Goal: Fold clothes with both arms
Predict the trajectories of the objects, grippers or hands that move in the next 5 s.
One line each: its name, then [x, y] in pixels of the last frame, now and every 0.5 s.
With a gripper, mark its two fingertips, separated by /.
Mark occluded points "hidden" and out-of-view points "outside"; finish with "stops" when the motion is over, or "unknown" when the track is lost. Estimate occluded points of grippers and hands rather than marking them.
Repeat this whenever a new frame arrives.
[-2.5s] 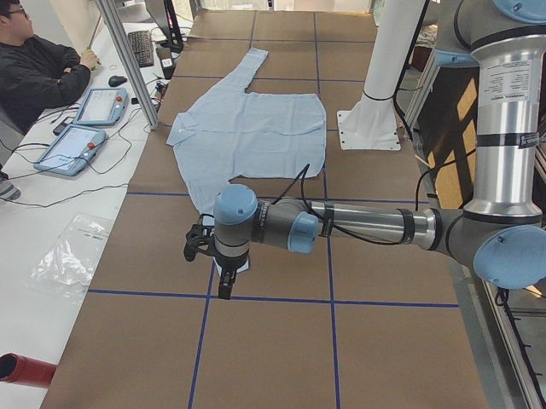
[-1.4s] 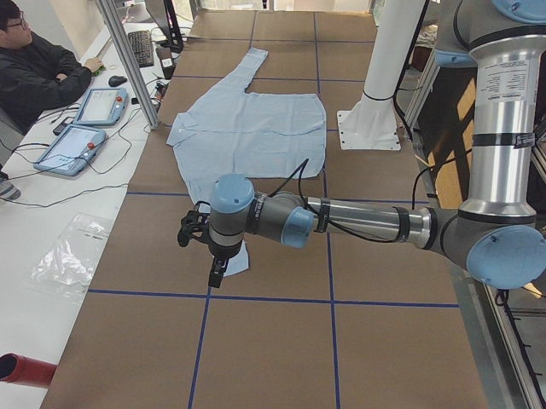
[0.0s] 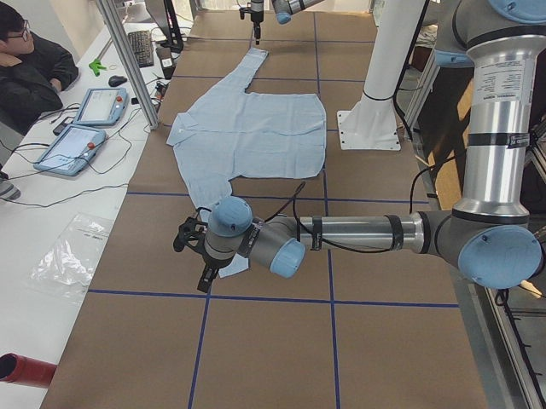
robot's left gripper: [206, 285]/[219, 257] [205, 283]/[218, 255] [205, 282]/[218, 254] [203, 281]/[216, 253] [202, 280]/[215, 252] [201, 279]/[214, 251] [200, 277]/[213, 250] stops
robot's right gripper: [258, 44]/[257, 38] [259, 49]/[257, 42] [258, 51]/[257, 44] stops

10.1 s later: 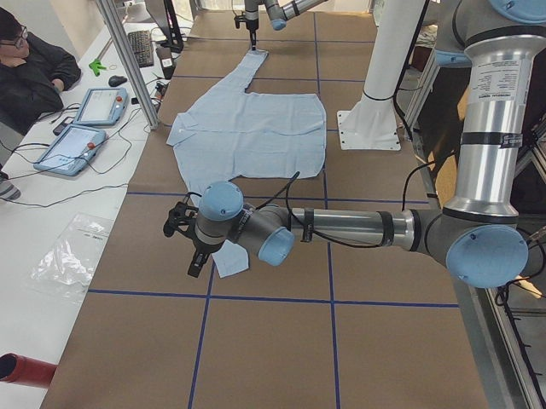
robot's left gripper: [196, 270]/[209, 243] [196, 270]/[209, 243] [196, 270]/[209, 243] [197, 274]/[210, 246] [200, 286]/[212, 258] [201, 298]/[213, 269] [200, 298]/[212, 269] [200, 298]/[212, 269] [200, 298]/[212, 269] [198, 295]/[210, 266] [197, 286]/[207, 257]
robot's right gripper: [254, 50]/[254, 49] [254, 49]/[254, 49] [249, 45]/[249, 45] [245, 47]/[245, 47] [243, 74]/[243, 74] [230, 91]/[230, 91] [216, 108]/[216, 108] [216, 122]/[216, 122] [215, 129]/[215, 129] [212, 130]/[212, 127] [212, 125]/[213, 117]

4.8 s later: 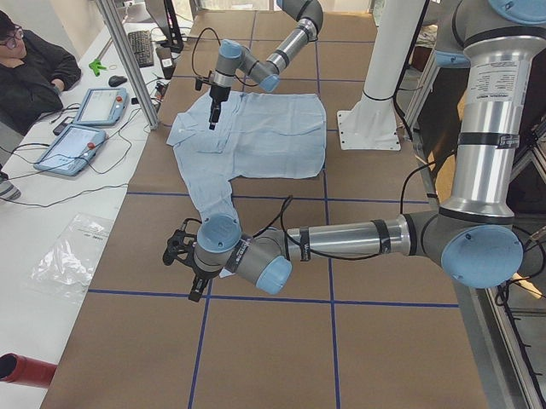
robot's left gripper: [196, 293]/[208, 264] [204, 276]/[210, 249] [224, 272]/[224, 246] [231, 274]/[229, 251] [237, 274]/[235, 253] [241, 270]/[238, 250] [244, 274]/[241, 255] [245, 276]/[242, 259] stops
robot's right gripper: [212, 130]/[211, 123] [214, 115]/[216, 106] [219, 95]/[222, 86] [233, 81]/[234, 71] stops

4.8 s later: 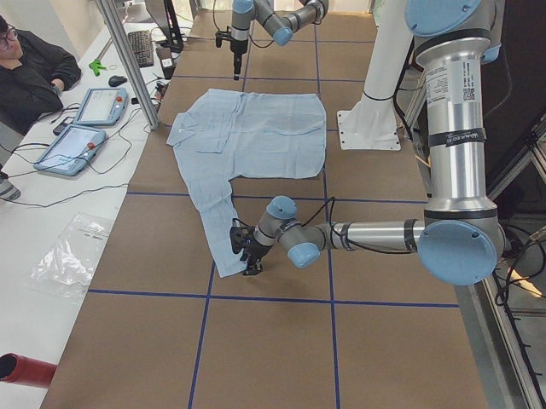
light blue long-sleeved shirt: [244, 148] [244, 148] [244, 149] [244, 149] [244, 147] [244, 145] [245, 142] [246, 139] [247, 136] stops
robot's left gripper: [245, 274]/[243, 261] [245, 273]/[243, 261] [245, 271]/[243, 262] [244, 267]/[244, 266] [241, 256]/[241, 255] [229, 223]/[229, 222] [209, 165]/[209, 164] [207, 123]/[207, 123] [225, 100]/[224, 99] [241, 102]/[241, 101] [245, 107]/[245, 107]
robot's right gripper: [237, 81]/[237, 71] [237, 81]/[237, 70] [237, 81]/[237, 70] [237, 81]/[237, 70] [237, 80]/[237, 70] [238, 79]/[239, 69] [243, 73]/[244, 64] [246, 68]/[247, 58] [247, 68]/[247, 58] [247, 68]/[247, 58] [251, 65]/[251, 56]

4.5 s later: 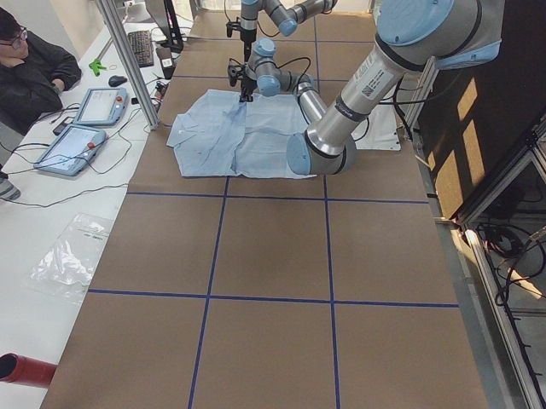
robot's left gripper: [241, 102]/[241, 101] [245, 107]/[245, 107] [249, 106]/[249, 104] [257, 109]/[257, 95] [255, 120]/[256, 102] [253, 133]/[256, 115] [270, 146]/[274, 127] [274, 164]/[277, 146] [286, 172]/[288, 153] stops
robot's right gripper: [247, 68]/[247, 58] [251, 66]/[251, 56] [253, 53]/[253, 44] [252, 45]/[251, 37] [253, 46]/[252, 38] [257, 57]/[258, 49] [263, 67]/[264, 59] [272, 76]/[273, 68] [284, 86]/[284, 77] [300, 97]/[300, 88] [310, 101]/[309, 91]

